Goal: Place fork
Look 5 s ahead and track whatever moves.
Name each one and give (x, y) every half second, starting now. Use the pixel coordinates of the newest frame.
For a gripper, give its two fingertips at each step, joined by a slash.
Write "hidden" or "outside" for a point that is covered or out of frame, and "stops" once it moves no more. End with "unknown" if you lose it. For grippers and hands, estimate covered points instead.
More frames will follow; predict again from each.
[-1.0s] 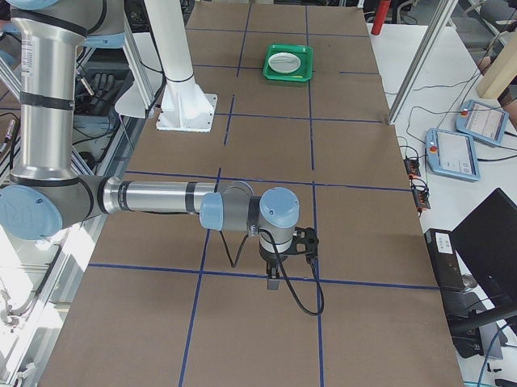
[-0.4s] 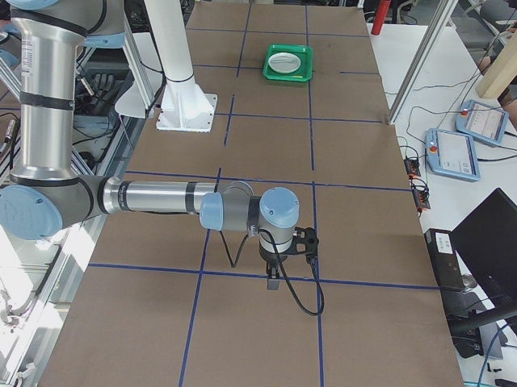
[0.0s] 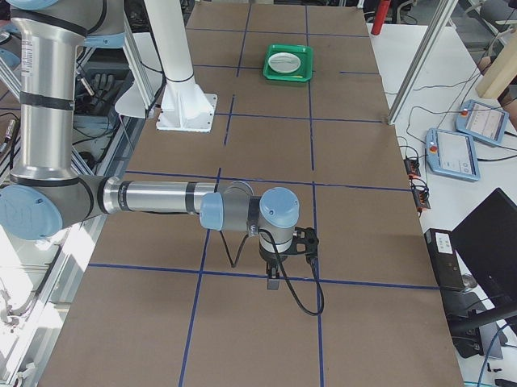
robot's left gripper: outside/(291, 4) (291, 20)/(291, 27) (291, 36)/(291, 43) (287, 50)/(286, 59) (285, 56)/(285, 64) (284, 58)/(284, 67) (284, 61)/(283, 68) (284, 63)/(283, 69) (284, 66)/(284, 67) (284, 64)/(284, 65) (283, 59)/(283, 61)

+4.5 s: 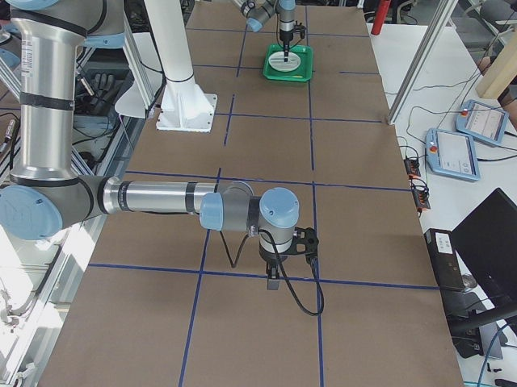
pale green plastic fork: (284, 60) (285, 54) (287, 49) stops
robot's left gripper: (284, 64)/(284, 65) (283, 59)/(283, 60) (287, 50)/(287, 51) (288, 50)/(288, 52) (288, 51)/(288, 52) (289, 45)/(287, 53) (298, 31)/(294, 39) (308, 8)/(301, 15) outside/(291, 1) outside/(285, 1) outside/(284, 1)

